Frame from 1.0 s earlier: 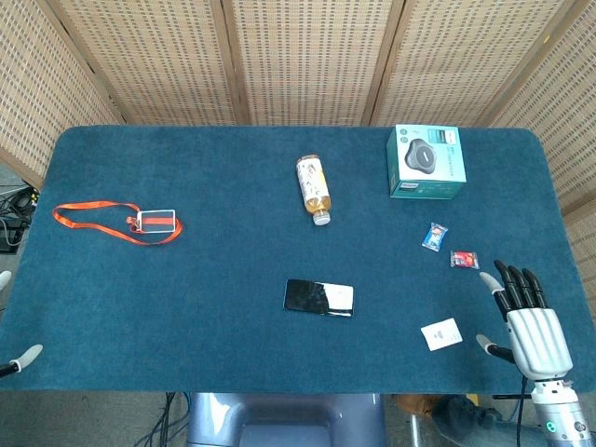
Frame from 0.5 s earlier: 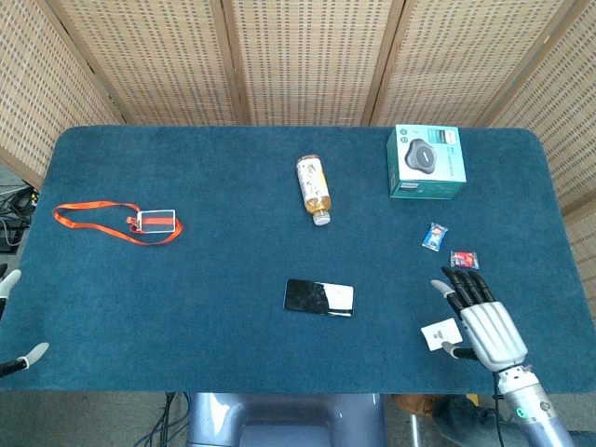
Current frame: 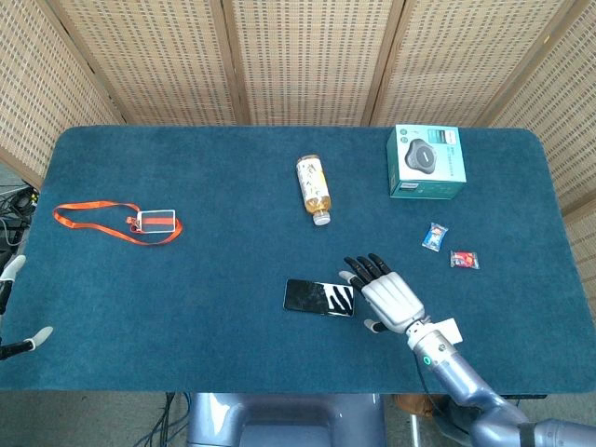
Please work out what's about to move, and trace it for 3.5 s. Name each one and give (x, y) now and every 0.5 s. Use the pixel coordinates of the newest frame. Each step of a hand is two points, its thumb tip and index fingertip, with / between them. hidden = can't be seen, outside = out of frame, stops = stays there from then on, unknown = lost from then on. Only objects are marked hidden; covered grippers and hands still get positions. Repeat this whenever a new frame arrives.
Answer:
smartphone with light blue back: (319, 298) (319, 298) (319, 298) (319, 298) (319, 278) (317, 254) stops
left robot hand: (51, 328)/(24, 256) (54, 325)/(28, 253) (54, 324)/(28, 253) (55, 322)/(30, 251) (56, 322)/(31, 250) (52, 320)/(25, 250) (51, 318)/(23, 248) (57, 317)/(30, 246)
right robot hand: (365, 321)/(340, 273) (337, 328)/(309, 285) (322, 318)/(294, 278) (317, 315)/(292, 281) (319, 291)/(300, 271) (324, 262)/(307, 237) (316, 255)/(298, 223) (393, 269)/(377, 216)

